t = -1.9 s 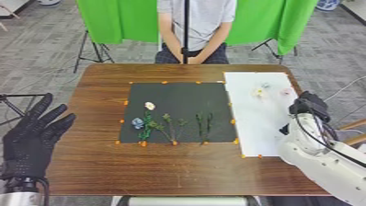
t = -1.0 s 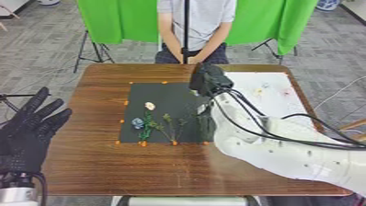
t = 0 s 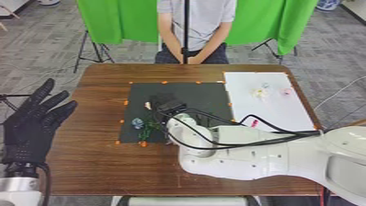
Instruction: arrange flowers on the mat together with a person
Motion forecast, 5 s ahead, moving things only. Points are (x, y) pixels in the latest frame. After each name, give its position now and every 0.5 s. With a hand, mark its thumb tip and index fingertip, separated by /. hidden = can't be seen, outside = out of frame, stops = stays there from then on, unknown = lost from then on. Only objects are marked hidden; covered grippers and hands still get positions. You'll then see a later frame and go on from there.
large white daisy: (259, 93) (259, 93) (259, 93) (259, 93) (259, 93) hidden hidden hidden hidden (184, 107) (177, 117)
left robot hand: (76, 103)/(68, 92) (77, 102)/(69, 91) (77, 104)/(69, 93) (74, 109)/(65, 99) (70, 117)/(62, 107) (66, 121)/(58, 112) (66, 122)/(57, 113) (67, 123)/(58, 113) (68, 123)/(59, 113) stops
right robot hand: (157, 119)/(153, 113) (159, 119)/(152, 110) (160, 115)/(151, 102) (163, 94)/(149, 84) (195, 92)/(192, 82) (226, 89)/(227, 77) (223, 101)/(224, 90) stops
human hand on the left: (188, 59)/(190, 63) (188, 59)/(190, 63) (188, 59)/(190, 63) (188, 59)/(190, 63) (188, 59)/(190, 63) (190, 58)/(192, 62) (200, 54)/(200, 60) (194, 69)/(193, 74) (189, 84)/(185, 88) (183, 100)/(177, 101) (175, 90)/(170, 94)

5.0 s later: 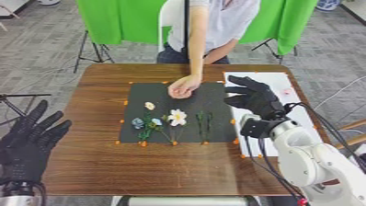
pink flower: (287, 92) (287, 92) hidden hidden hidden (287, 92) hidden hidden hidden hidden (216, 98)
left robot hand: (70, 122)/(62, 113) (70, 123)/(61, 113) (70, 123)/(62, 114) (71, 123)/(63, 114) (73, 122)/(64, 112) (75, 119)/(67, 110) (75, 117)/(68, 107) stops
right robot hand: (224, 100)/(225, 89) (226, 98)/(227, 88) (240, 92)/(241, 81) (260, 90)/(262, 78) (274, 91)/(275, 81) (284, 94)/(281, 86) (287, 96)/(283, 90) (285, 98)/(282, 93) (281, 100)/(277, 95) (258, 90)/(253, 85) (224, 97)/(219, 92)
human hand on the left: (175, 90)/(170, 94) (216, 43)/(216, 49) (188, 60)/(190, 64) stops

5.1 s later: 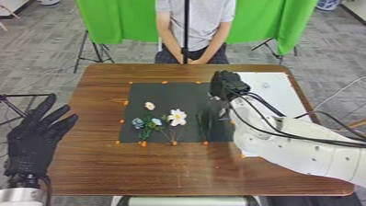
pink flower: (216, 98) (212, 108) (209, 112) (206, 111) (206, 110) (206, 110) (206, 110) (206, 110) (206, 110) hidden (206, 110)
light blue flower: (266, 86) (266, 86) (266, 86) (266, 86) hidden hidden hidden hidden hidden (216, 124) (216, 124)
left robot hand: (77, 116)/(69, 106) (78, 115)/(70, 105) (79, 115)/(71, 105) (78, 117)/(70, 107) (76, 119)/(68, 110) (75, 121)/(68, 111) (76, 122)/(69, 113) (78, 123)/(71, 114) (80, 124)/(72, 115) stops
right robot hand: (217, 100)/(212, 94) (214, 110)/(209, 104) (211, 114)/(204, 107) (210, 110)/(201, 101) (208, 102)/(199, 90) (216, 98)/(215, 87) (231, 104)/(232, 93) (227, 105)/(229, 93) stops
human hand on the left: (188, 60)/(190, 64) (188, 60)/(190, 64) (188, 60)/(190, 64) (188, 60)/(190, 64) (188, 60)/(190, 64) (188, 60)/(190, 64) (194, 56)/(197, 60) (223, 49)/(225, 55) (230, 85)/(229, 90) (224, 111)/(223, 116) (229, 92)/(225, 98)

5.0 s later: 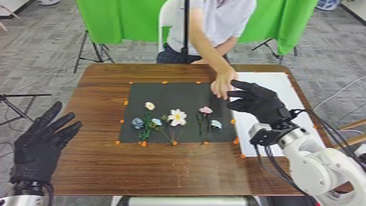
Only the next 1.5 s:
human hand on the left: (229, 92)/(225, 98) (199, 57)/(201, 62) (188, 59)/(191, 63) (188, 59)/(191, 63)

